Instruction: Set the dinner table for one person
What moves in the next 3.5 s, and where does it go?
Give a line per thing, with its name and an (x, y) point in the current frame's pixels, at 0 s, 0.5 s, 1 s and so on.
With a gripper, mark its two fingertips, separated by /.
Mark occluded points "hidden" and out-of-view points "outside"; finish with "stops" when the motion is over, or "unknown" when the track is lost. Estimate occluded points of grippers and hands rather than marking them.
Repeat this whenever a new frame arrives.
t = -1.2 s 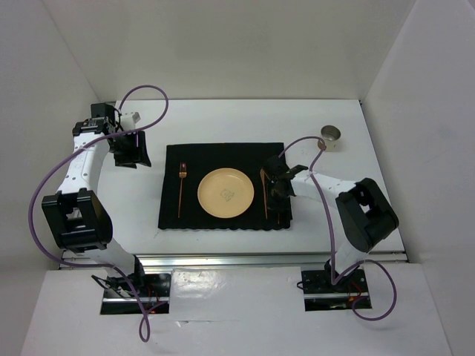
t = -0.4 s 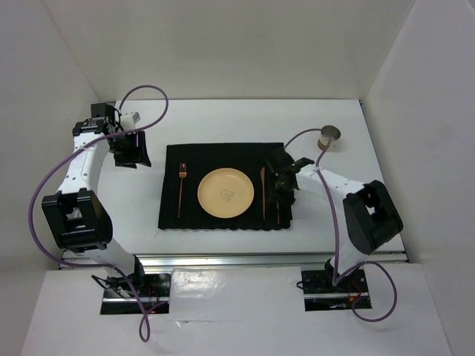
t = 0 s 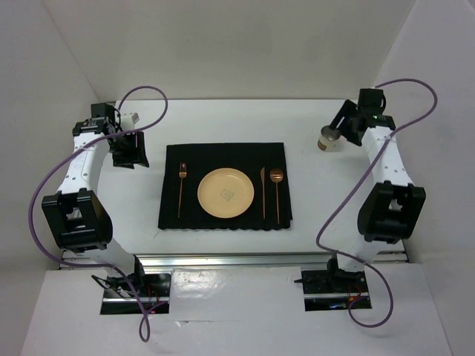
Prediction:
metal cup: (329, 139) (329, 138) (329, 137) (274, 135) (264, 148) (261, 151) stops
robot's left gripper: (134, 167)/(148, 165) (132, 170)/(146, 168) (132, 171)/(146, 170) (132, 171)/(146, 170) (132, 171)/(146, 170) (132, 171)/(146, 170) (134, 171)/(148, 170) (117, 171)/(132, 171)
robot's right gripper: (330, 129)/(347, 138) (334, 133)/(342, 139) (340, 136)/(340, 136) (283, 129)/(283, 129) (273, 145)/(273, 145) (263, 144)/(281, 147) (309, 126)/(331, 135) (338, 165)/(361, 181)

